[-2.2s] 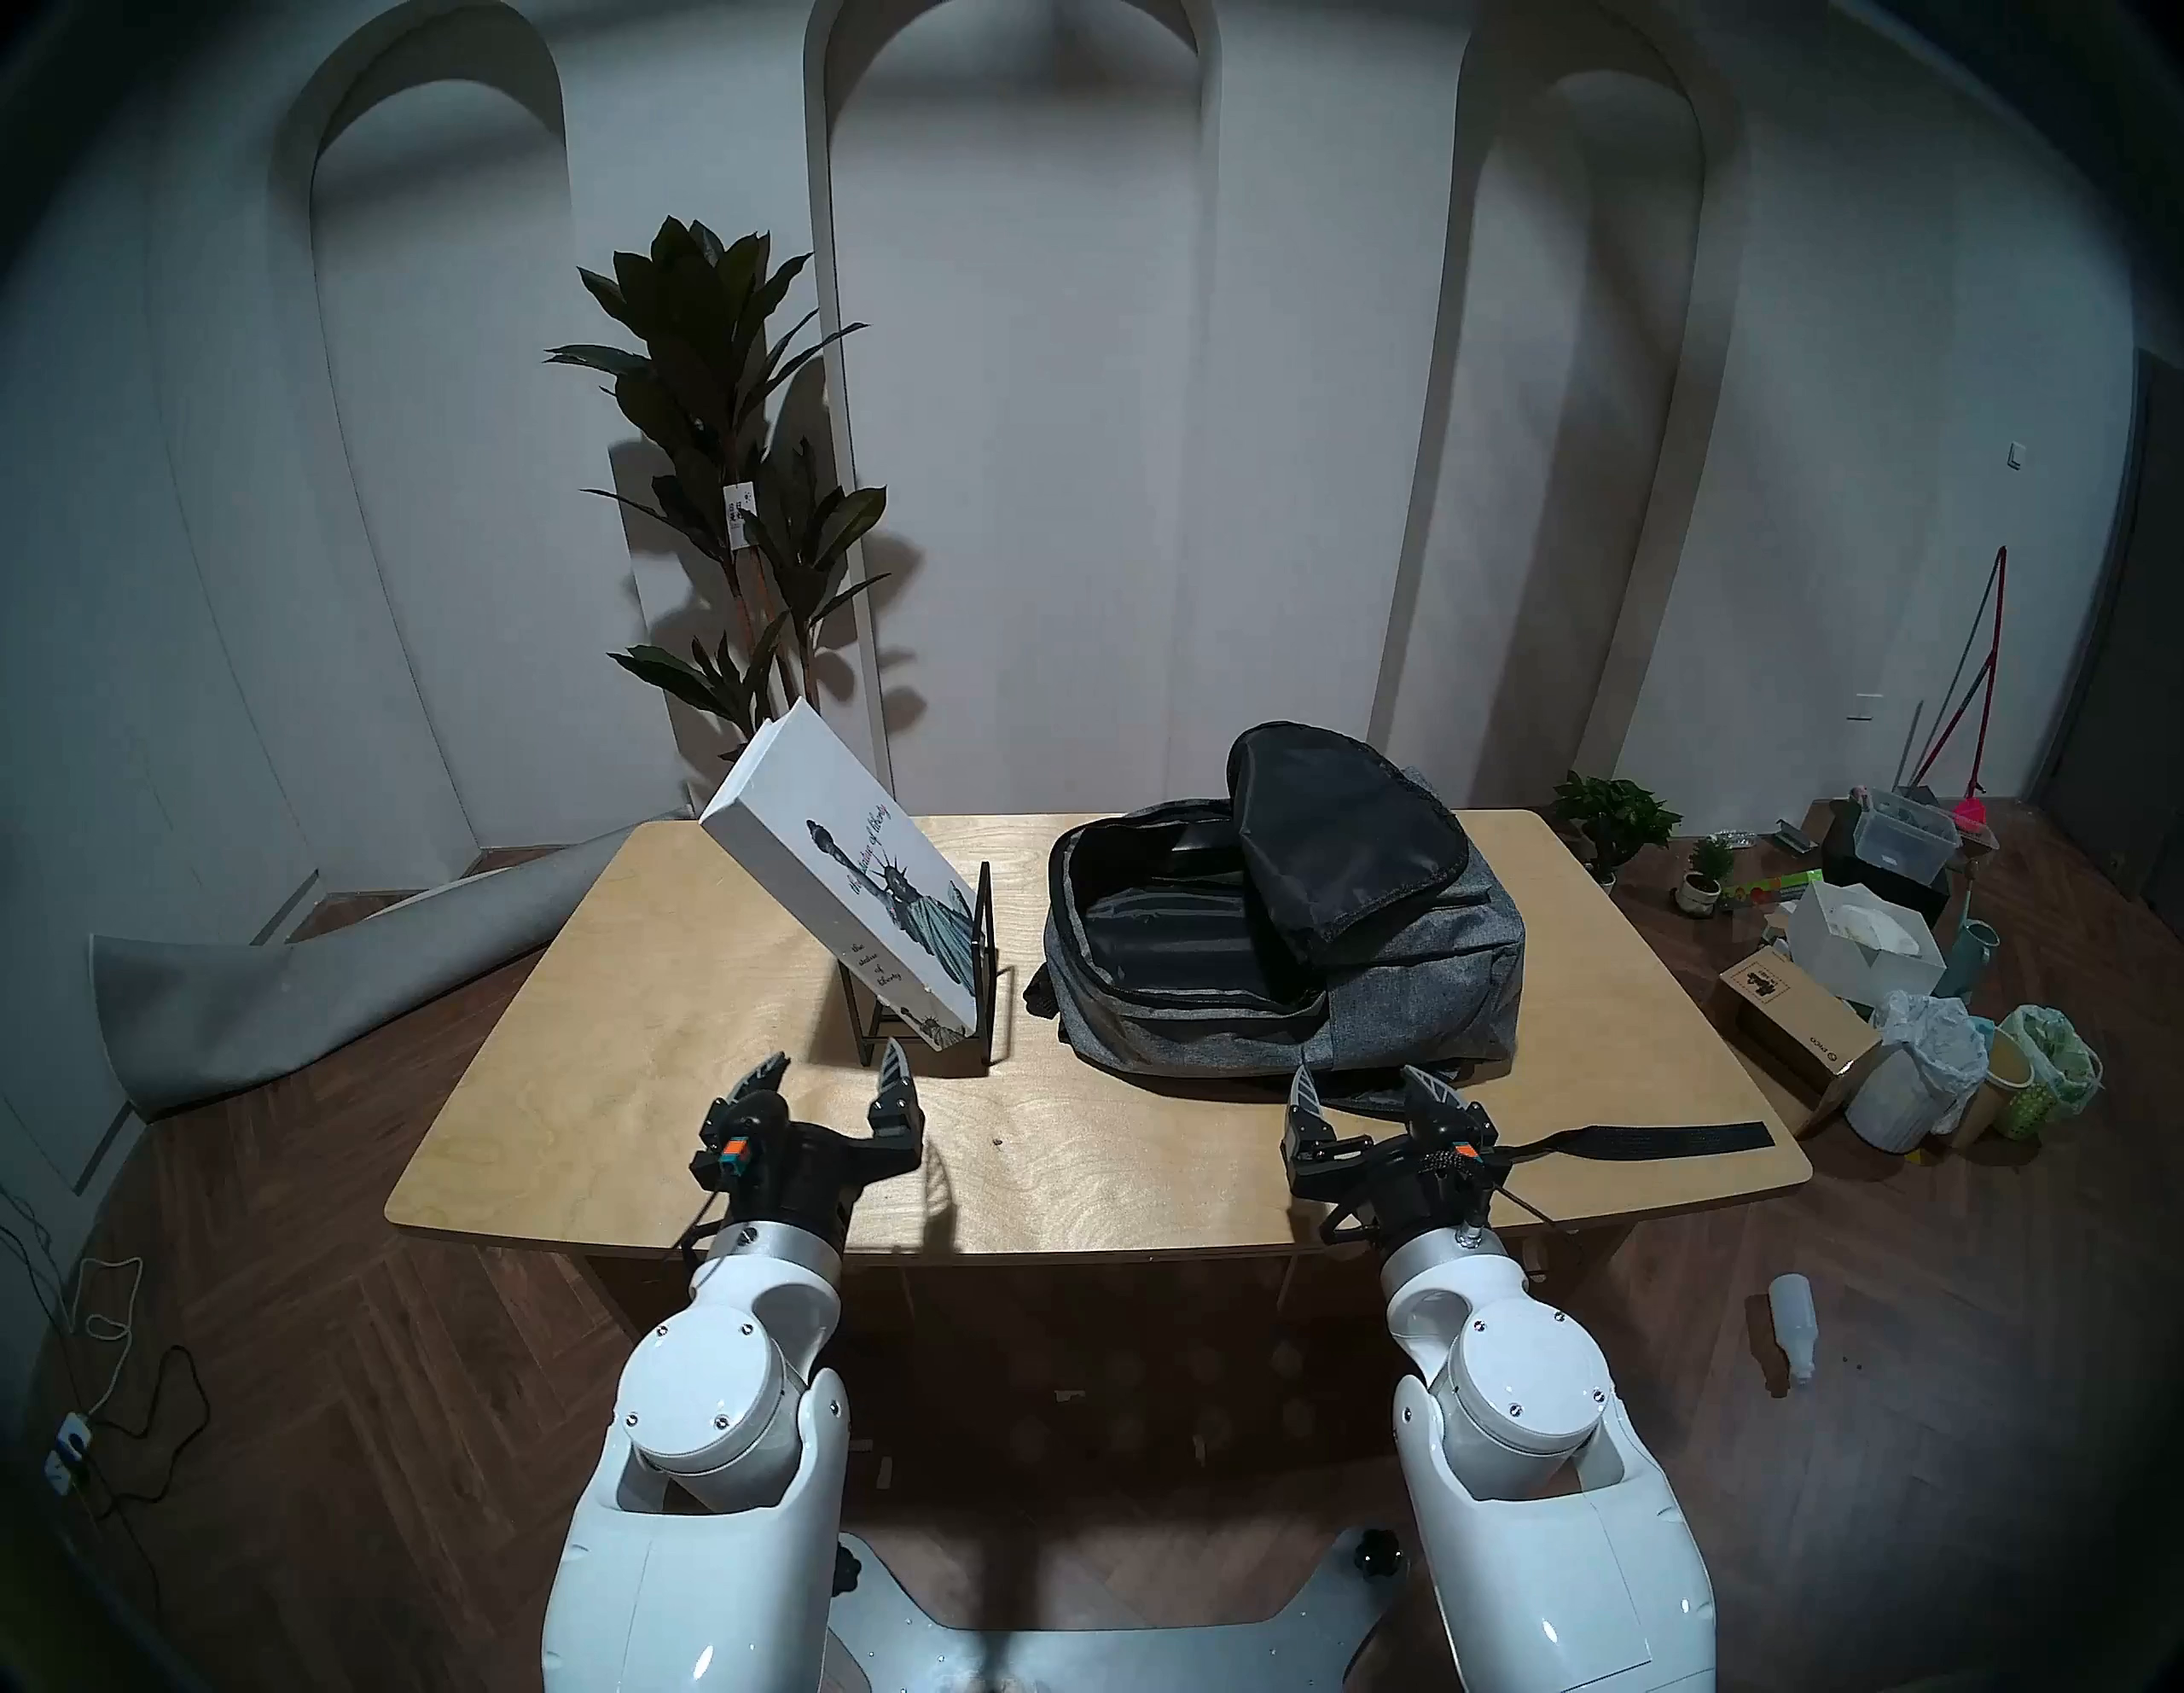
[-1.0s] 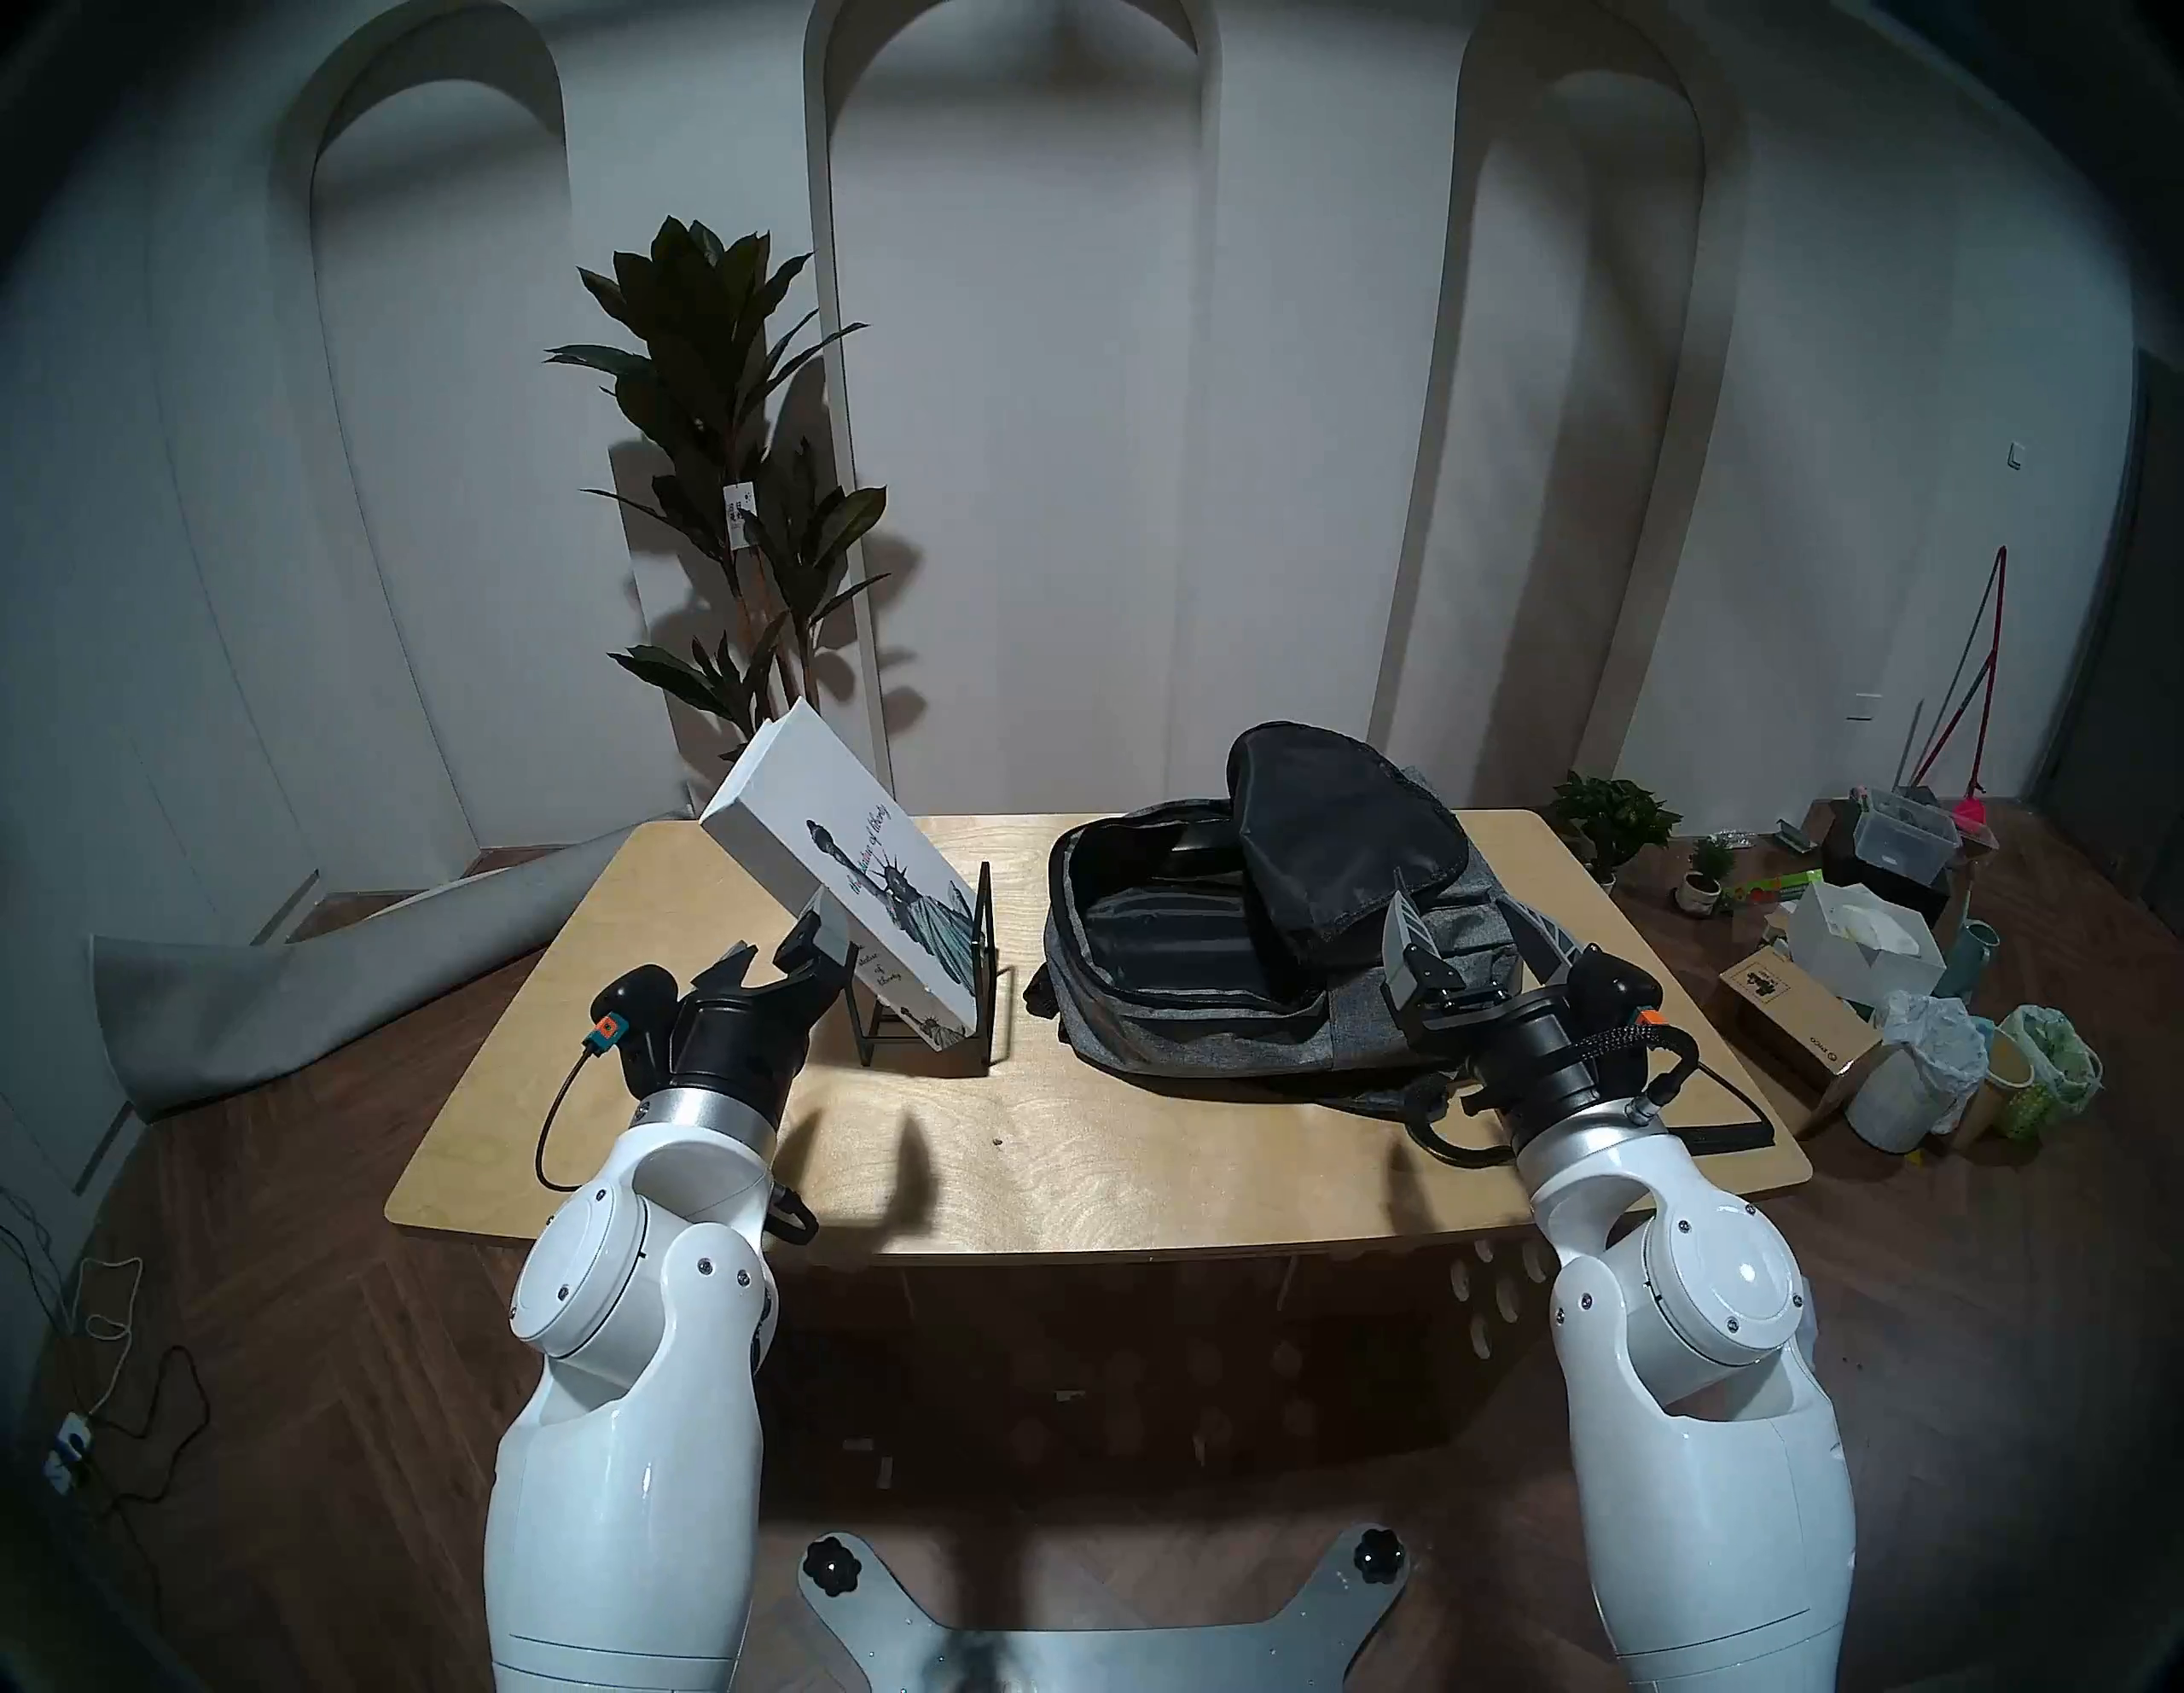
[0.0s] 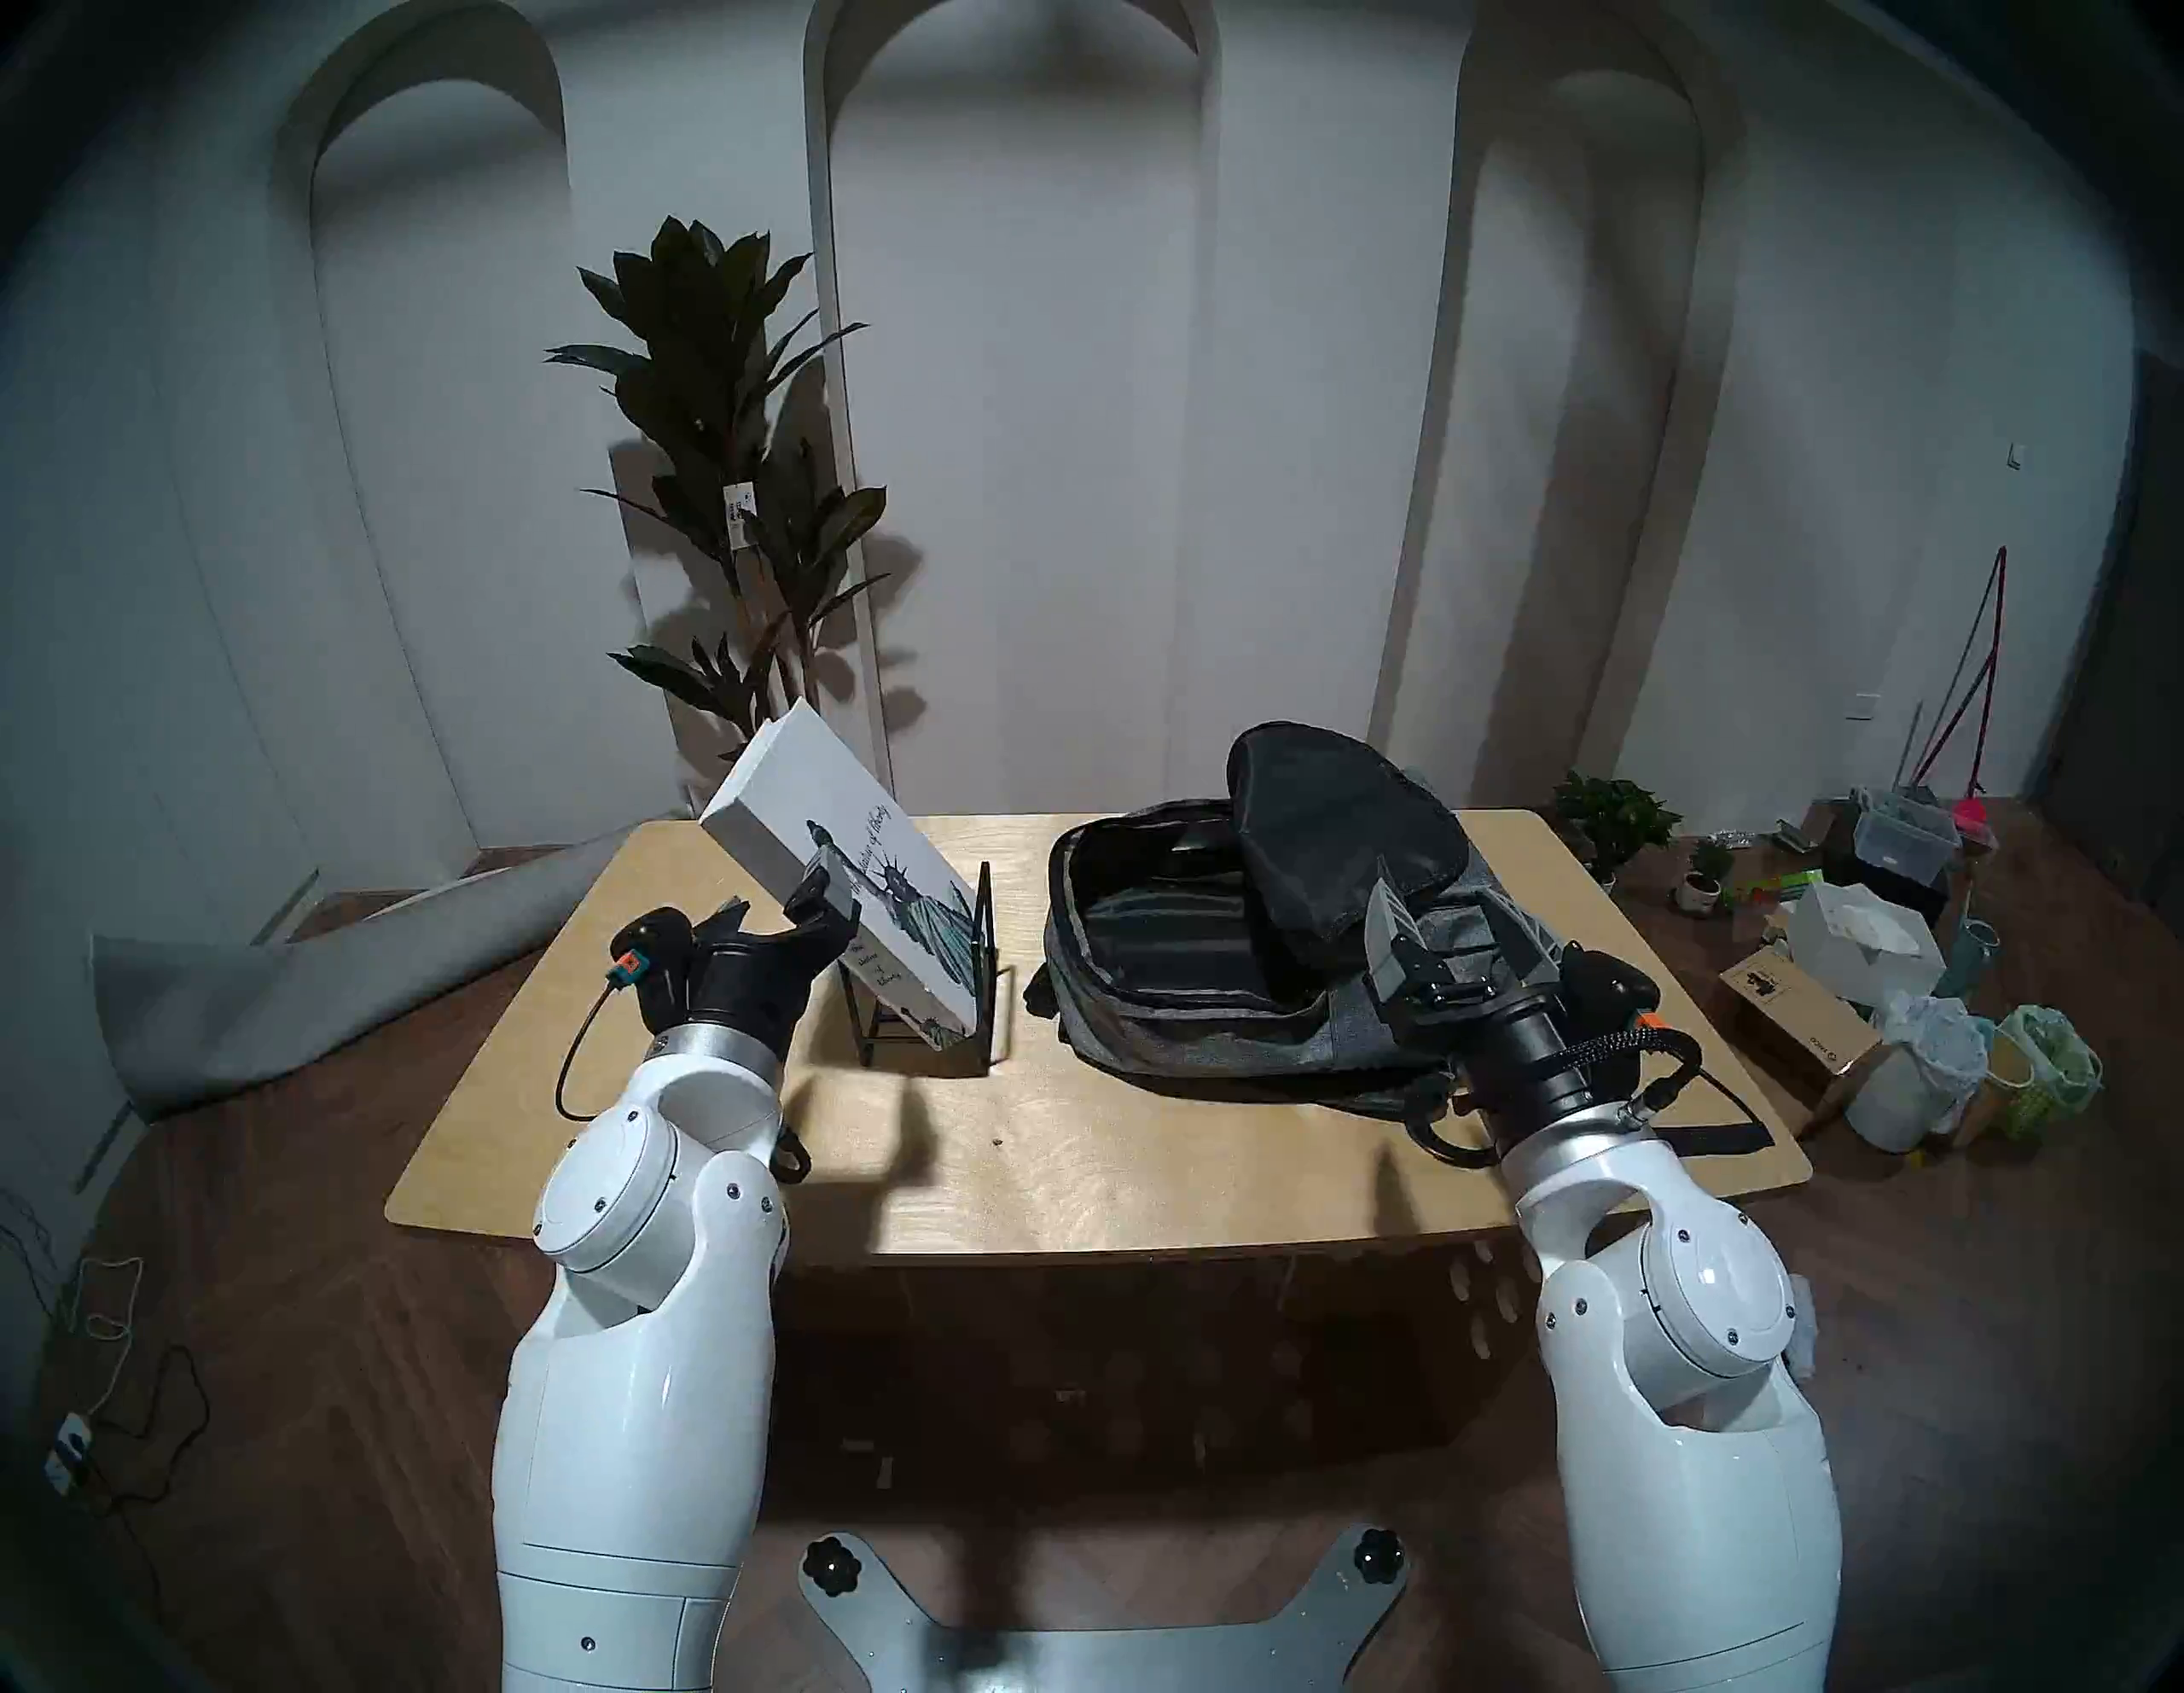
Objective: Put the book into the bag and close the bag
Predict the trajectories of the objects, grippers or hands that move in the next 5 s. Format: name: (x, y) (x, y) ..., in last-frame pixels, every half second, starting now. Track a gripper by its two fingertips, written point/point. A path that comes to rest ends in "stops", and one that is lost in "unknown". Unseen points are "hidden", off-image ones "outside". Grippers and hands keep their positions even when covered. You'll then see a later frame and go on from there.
white book with Statue of Liberty cover: (846, 877) (846, 877) (846, 877) (846, 877) (846, 877) (847, 876) (849, 866) (846, 829) (843, 792) (884, 751) (935, 708)
robot's left gripper: (729, 901)/(812, 854) (717, 875)/(800, 827) (717, 870)/(799, 823) (720, 858)/(804, 815) (736, 851)/(822, 814) (729, 839)/(816, 803) (749, 827)/(801, 804) (755, 811)/(787, 794) (754, 753)/(790, 738) (700, 681)/(739, 662) (805, 637)/(843, 615)
robot's right gripper: (1463, 887)/(1367, 882) (1458, 880)/(1362, 873) (1459, 878)/(1363, 869) (1457, 876)/(1358, 869) (1470, 884)/(1371, 877) (1468, 883)/(1369, 875) (1467, 869)/(1365, 864) (1468, 864)/(1366, 858) (1467, 868)/(1367, 861) (1494, 872)/(1394, 864) (1640, 827)/(1540, 813)

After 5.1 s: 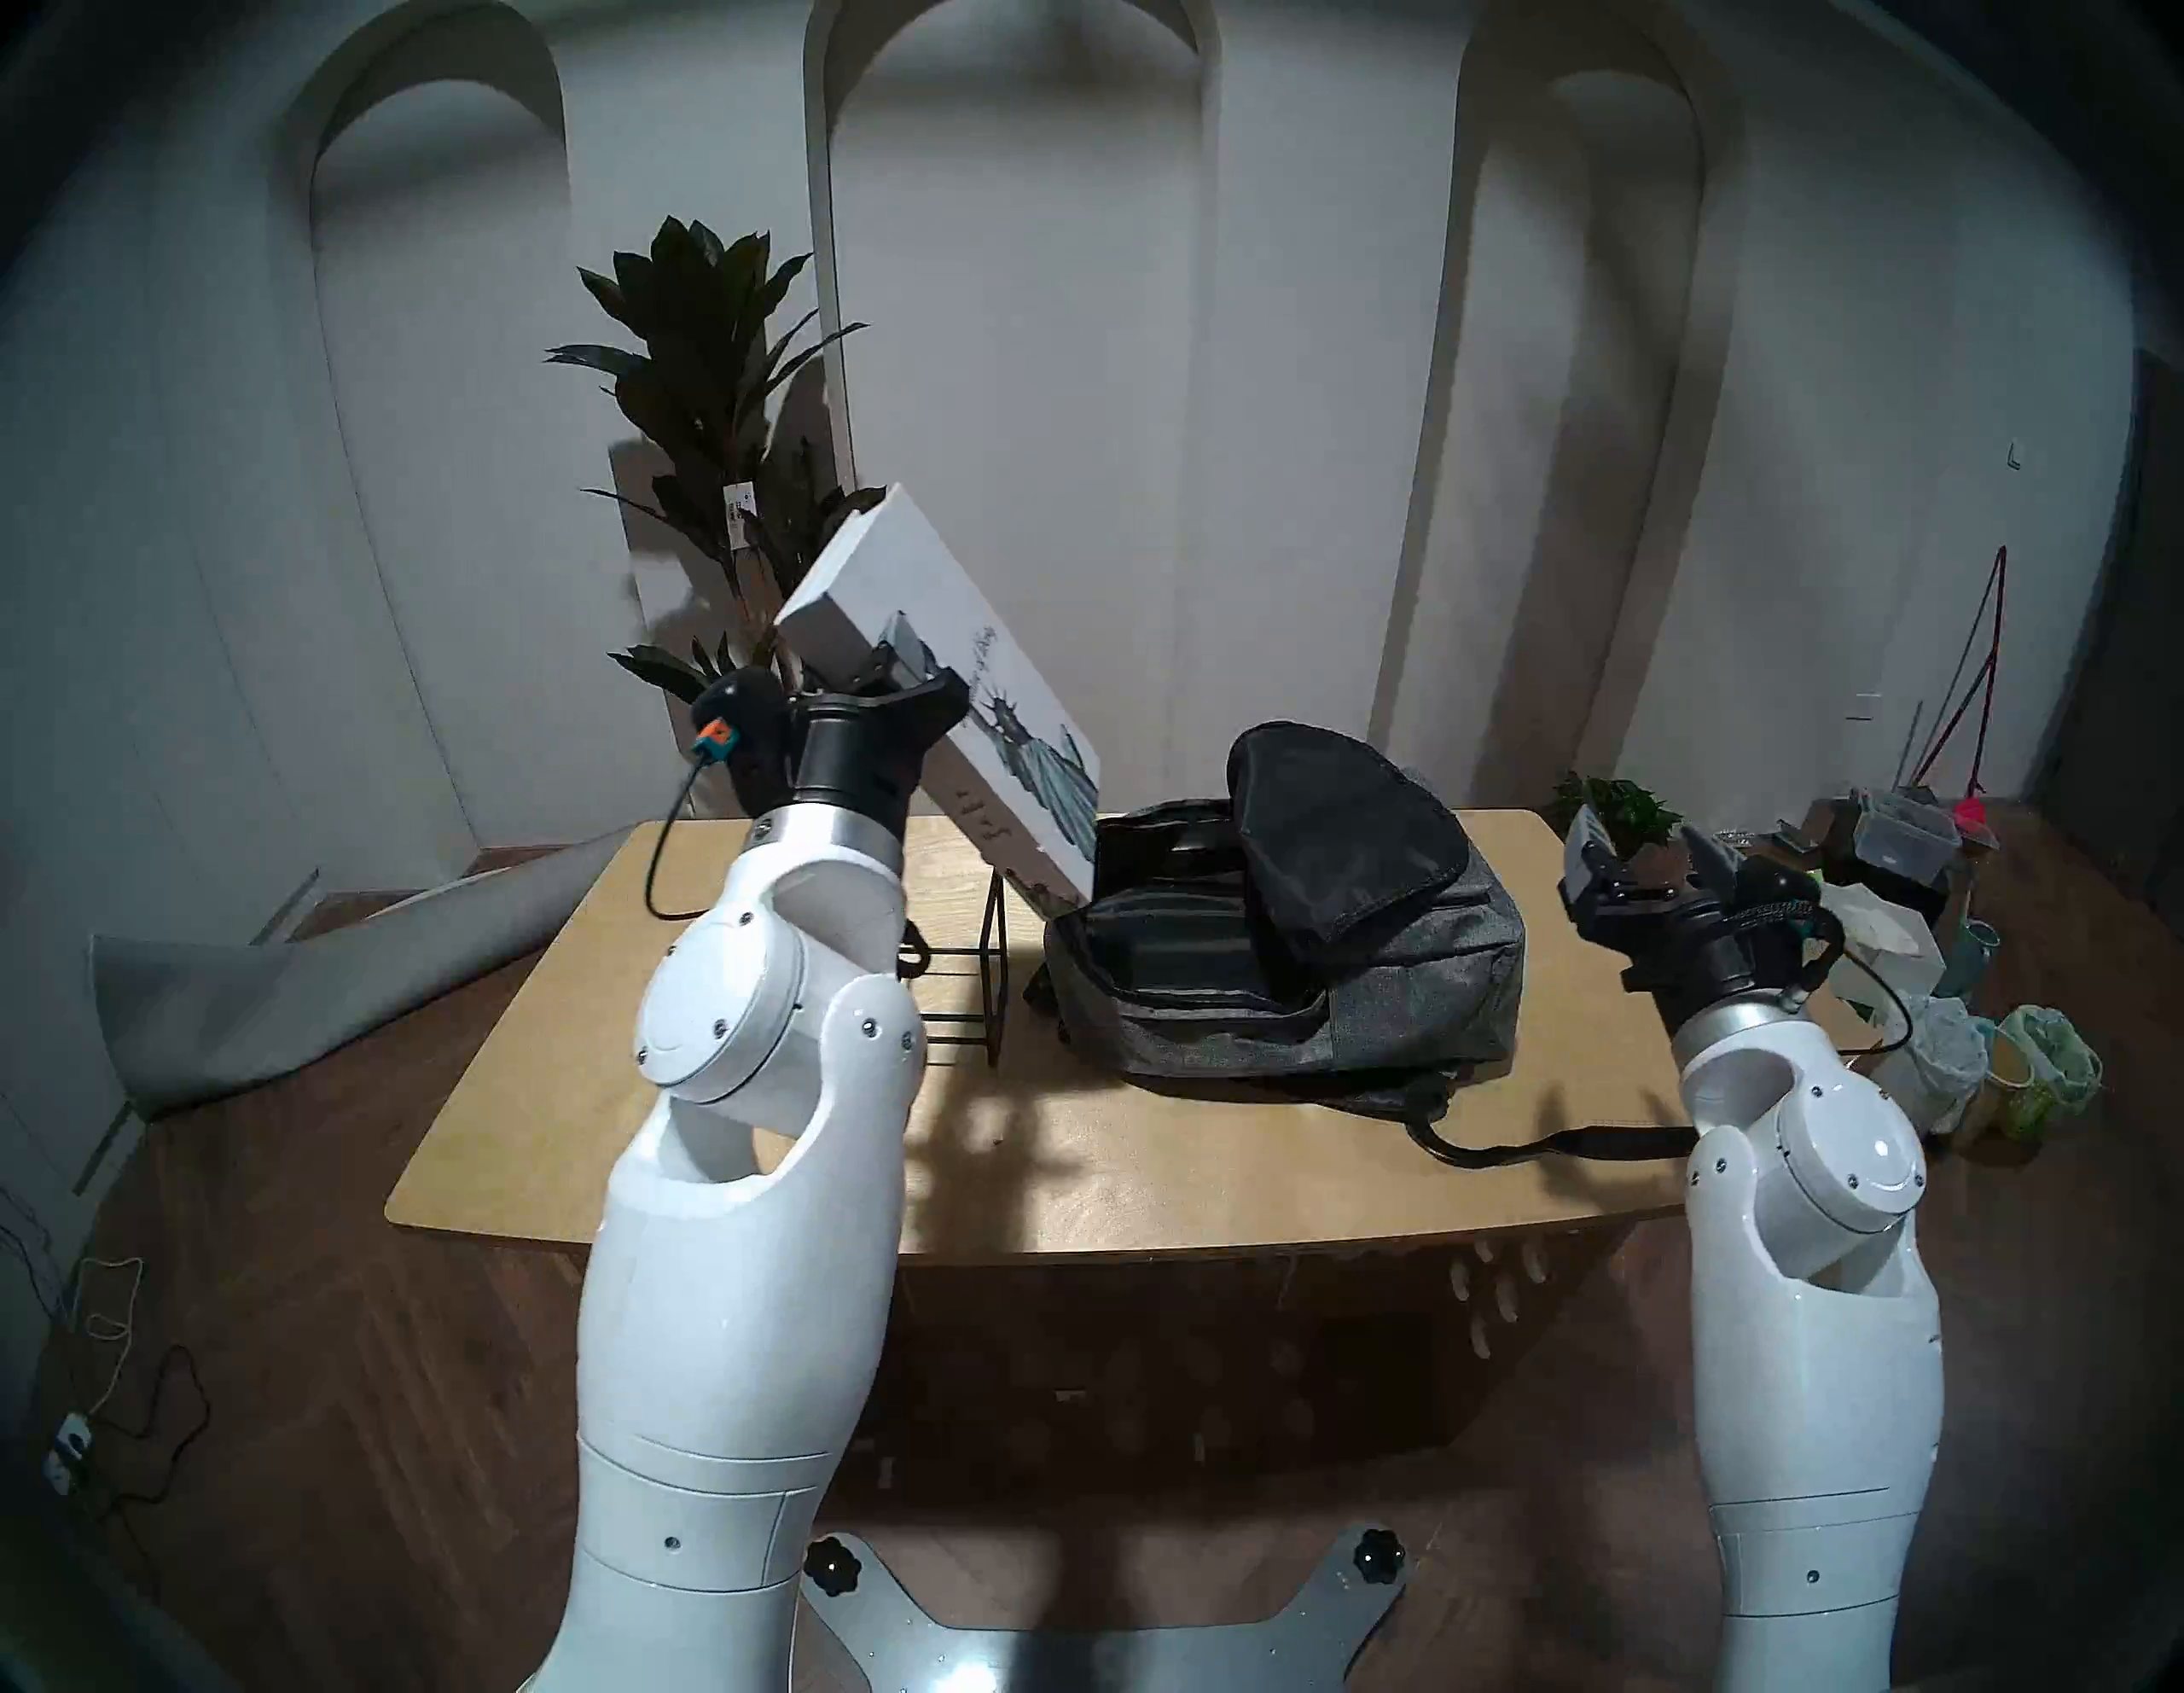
white book with Statue of Liberty cover: (945, 700) (1037, 731) (1061, 741) (1071, 731) (1085, 799) (1111, 824) (1130, 846) (1158, 861) (1176, 874) (1192, 886) (1206, 887)
robot's left gripper: (844, 640)/(881, 617) (945, 672)/(980, 650) (968, 691)/(1001, 668) (983, 694)/(1016, 669) (1005, 761)/(1037, 738) (1027, 786)/(1055, 762) (1032, 812)/(1057, 787) (1069, 831)/(1093, 806) (1102, 847)/(1126, 823) (1123, 869)/(1146, 844) (1148, 875)/(1172, 850)
robot's right gripper: (1672, 819)/(1571, 803) (1768, 799)/(1669, 781) (1762, 797)/(1667, 779) (1734, 784)/(1641, 770) (1735, 783)/(1642, 770) (1756, 791)/(1660, 777) (1741, 782)/(1642, 775) (1748, 775)/(1649, 771) (1764, 774)/(1666, 770) stops

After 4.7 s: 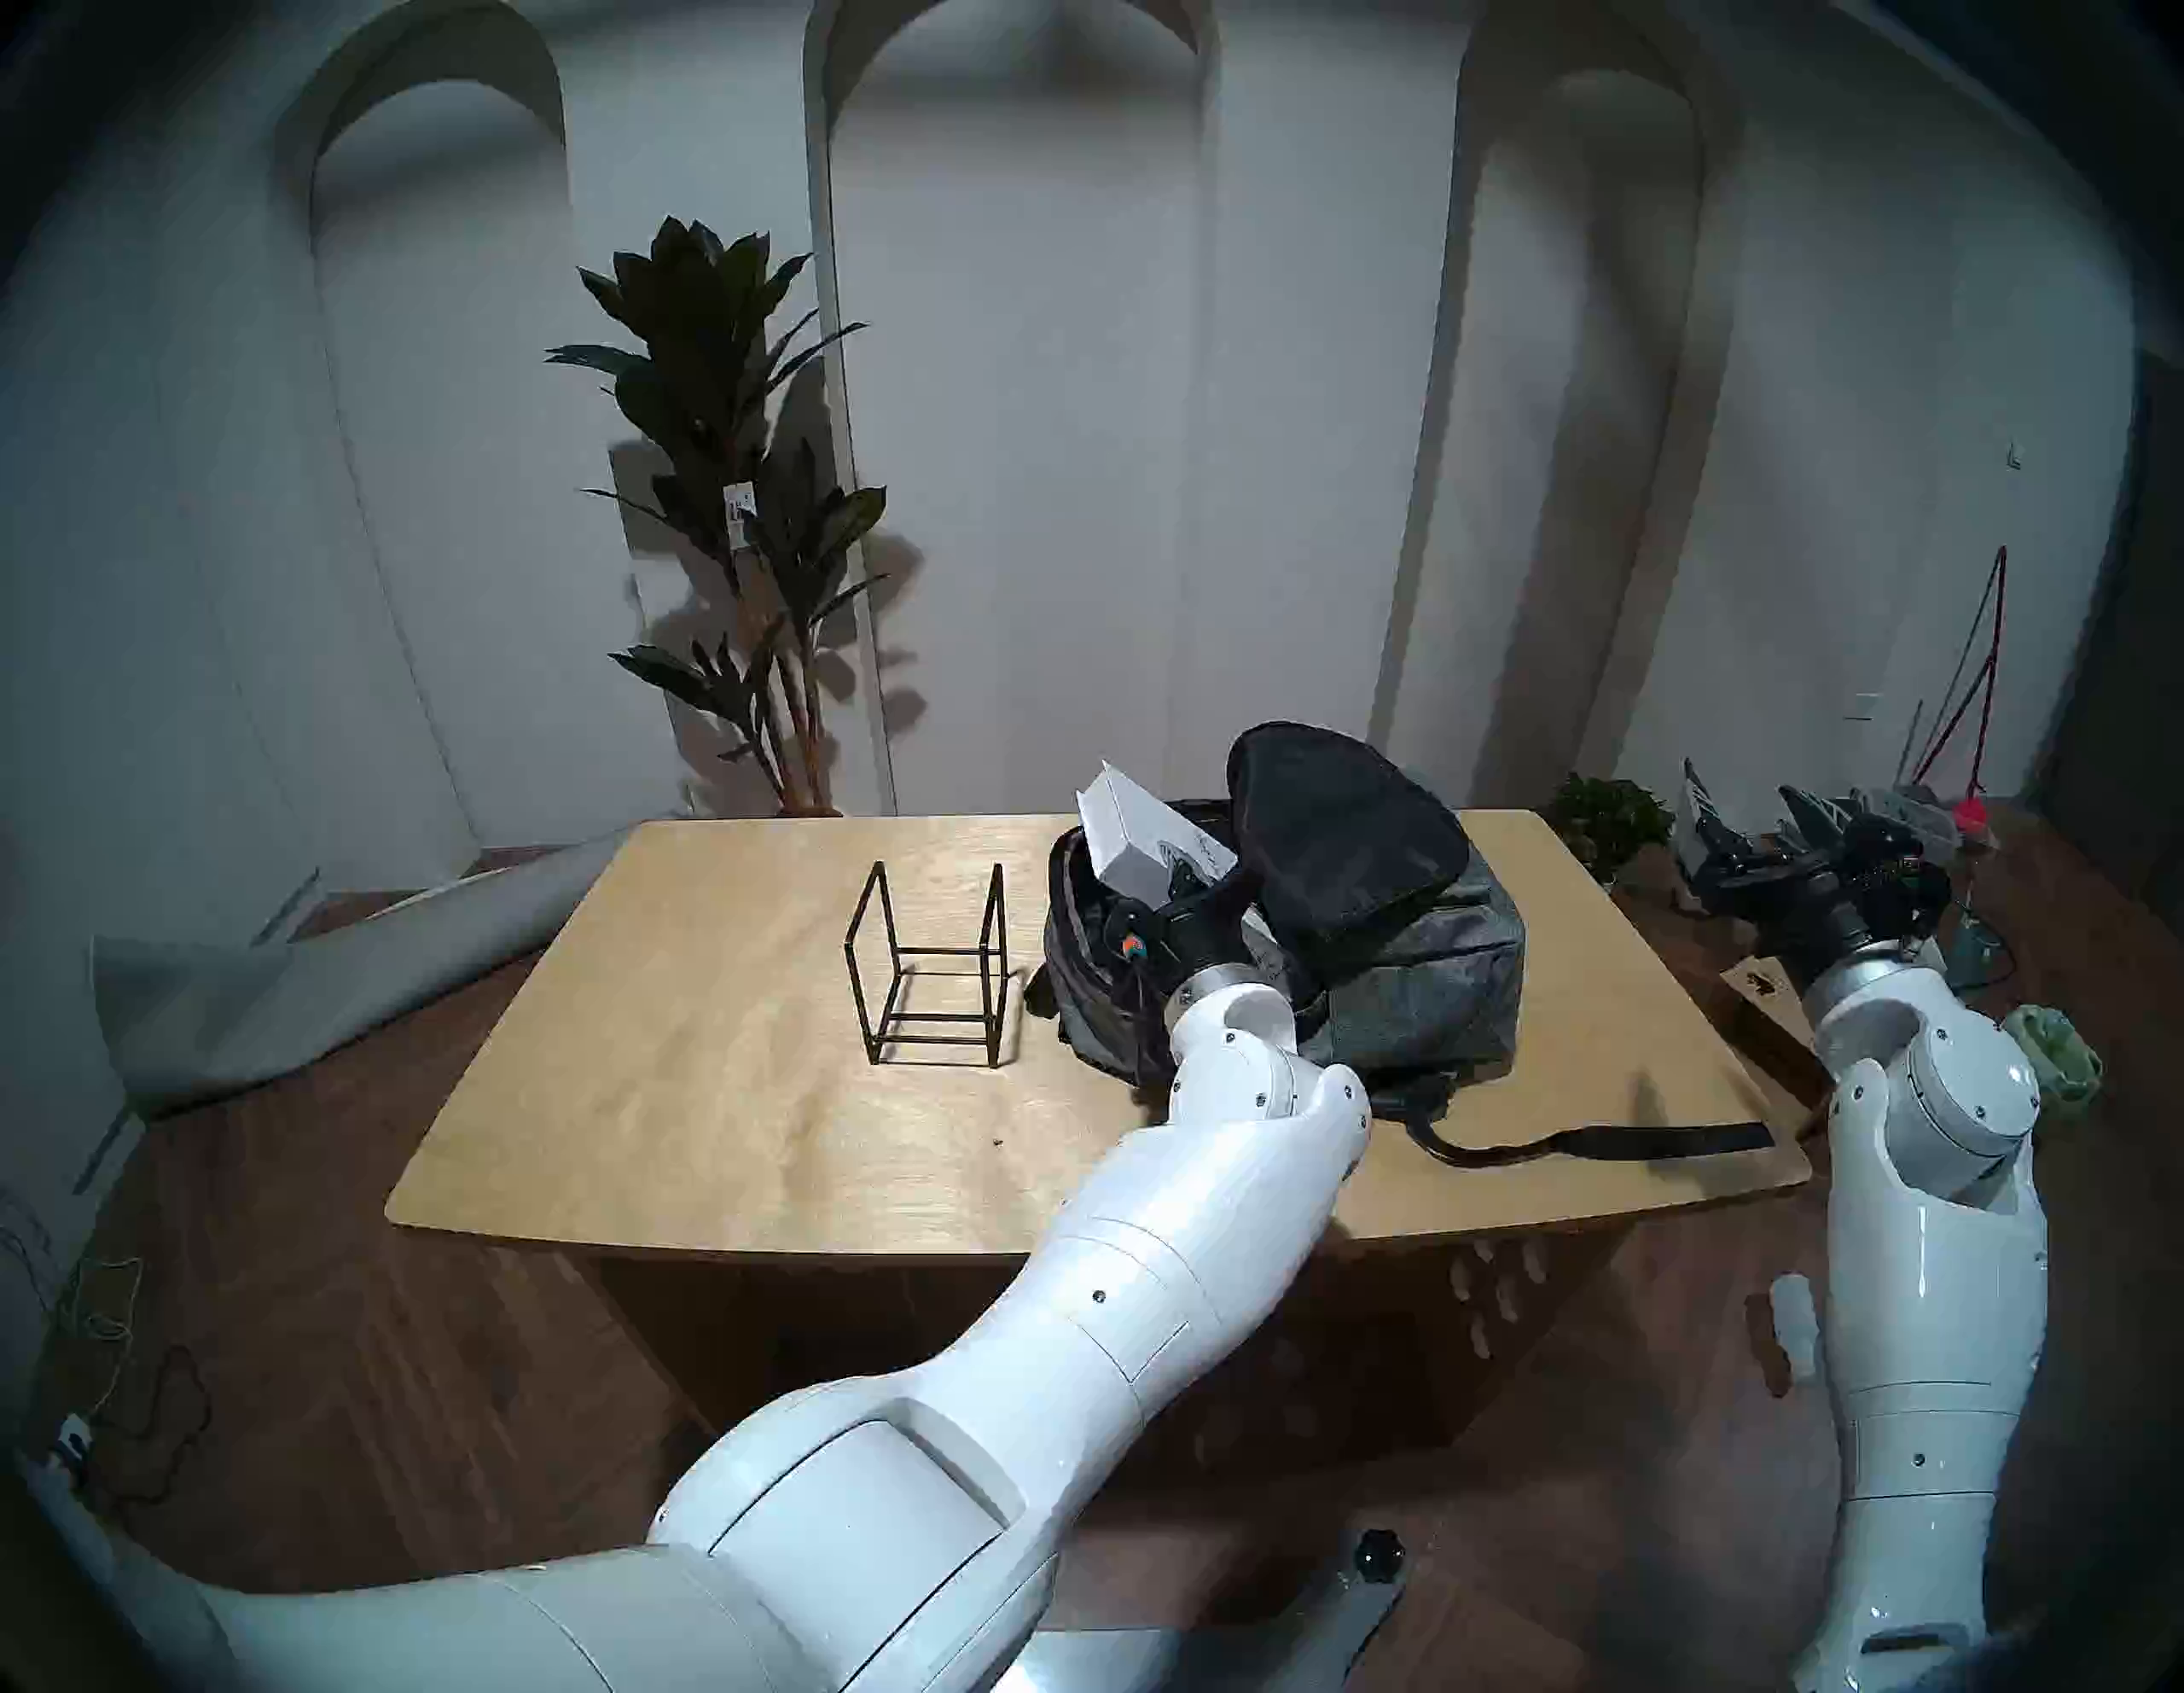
white book with Statue of Liberty cover: (1198, 891) (1212, 885) (1222, 884) (1233, 882) (1243, 879) (1250, 876) (1232, 902) (1202, 945) stops
robot's left gripper: (1129, 874)/(1152, 849) (1157, 875)/(1181, 852) (1171, 880)/(1197, 856) (1169, 911)/(1249, 860) (1196, 885)/(1291, 858) (1191, 852)/(1287, 836) (1168, 824)/(1265, 804) (1154, 840)/(1253, 822) (1063, 791)/(1163, 752) (930, 763)/(1033, 730) (826, 743)/(932, 724)
robot's right gripper: (1768, 777)/(1672, 776) (1766, 777)/(1671, 777) (1751, 778)/(1657, 779) (1742, 781)/(1649, 782) (1760, 791)/(1670, 788) (1767, 801)/(1679, 795) (1761, 793)/(1674, 787) (1745, 786)/(1657, 779) (1708, 791)/(1620, 783) (1635, 800)/(1554, 785) (1568, 794)/(1490, 776)

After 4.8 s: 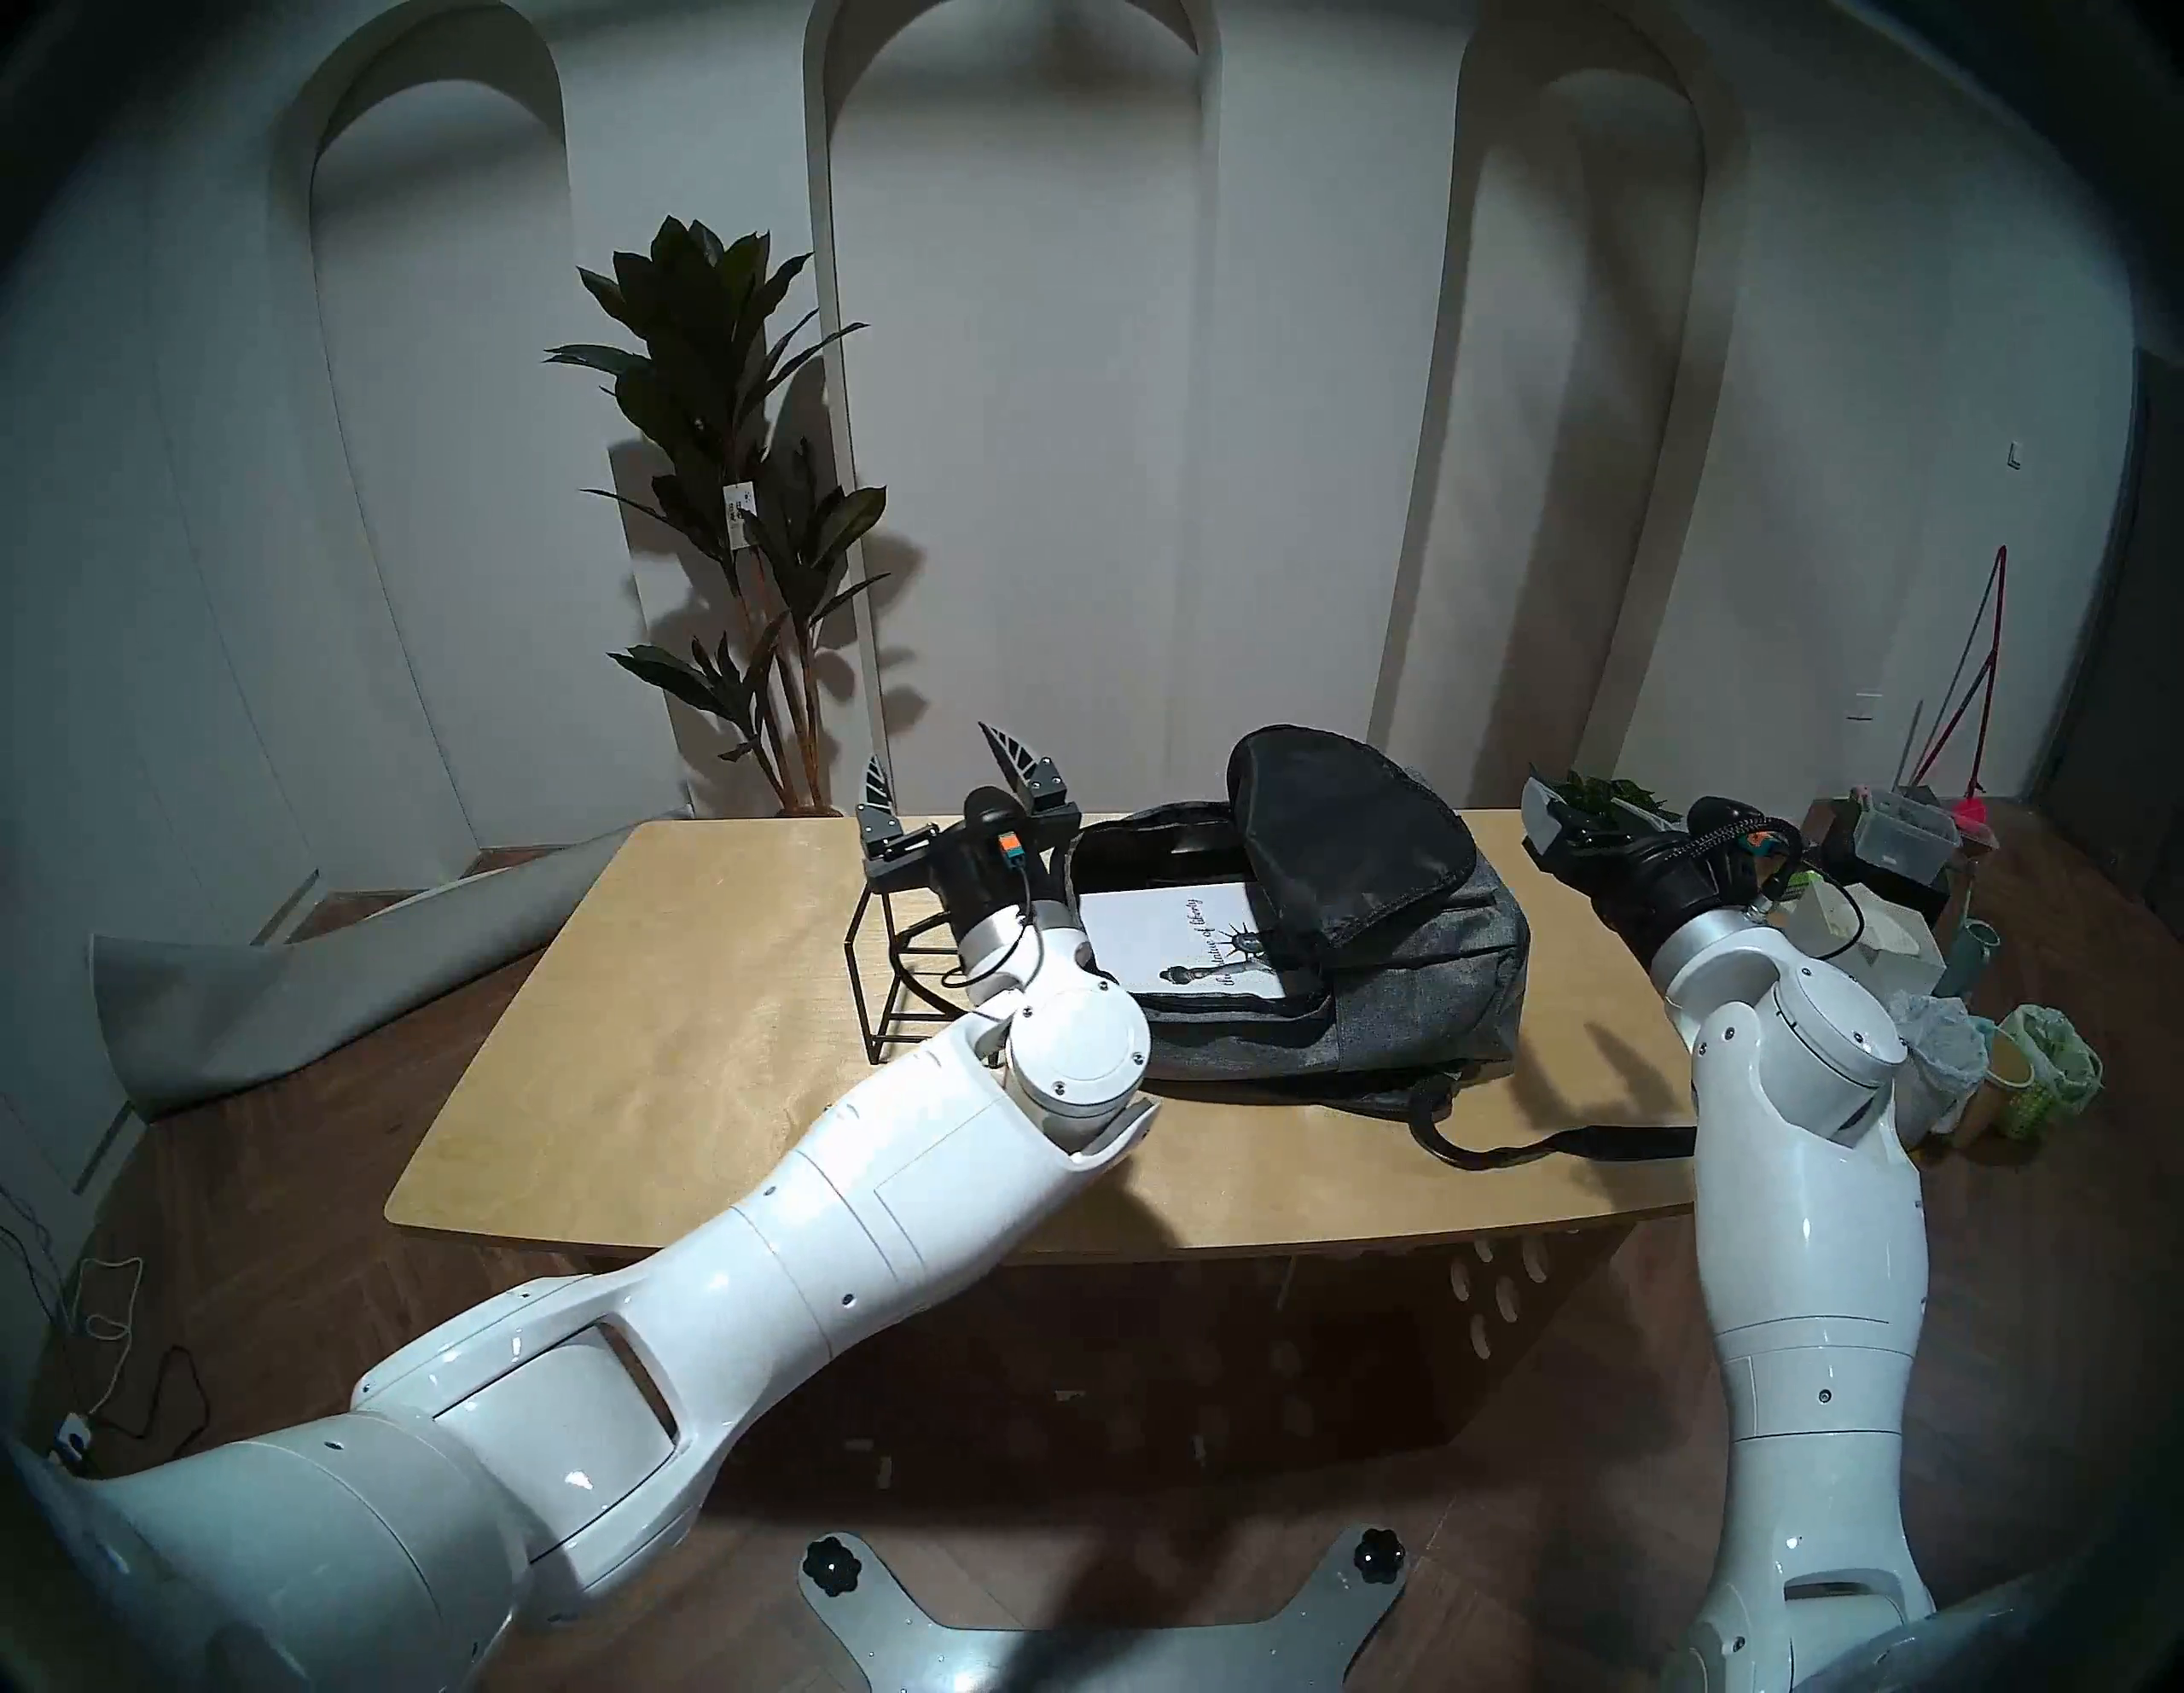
robot's left gripper: (862, 752)/(967, 727) (775, 727)/(884, 717) (770, 705)/(884, 716) (824, 728)/(934, 767) (864, 768)/(964, 828) (888, 815)/(975, 889) (850, 808)/(940, 867) (822, 819)/(920, 861) (822, 819)/(921, 858) (820, 819)/(919, 858) (805, 827)/(906, 865)
robot's right gripper: (1589, 795)/(1511, 777) (1546, 794)/(1467, 775) (1556, 796)/(1476, 773) (1566, 820)/(1484, 796) (1525, 855)/(1447, 825) (1534, 835)/(1459, 796) (1506, 813)/(1434, 771) (1481, 827)/(1410, 786) (1463, 850)/(1393, 809) (1442, 838)/(1372, 798) (1429, 827)/(1358, 788)

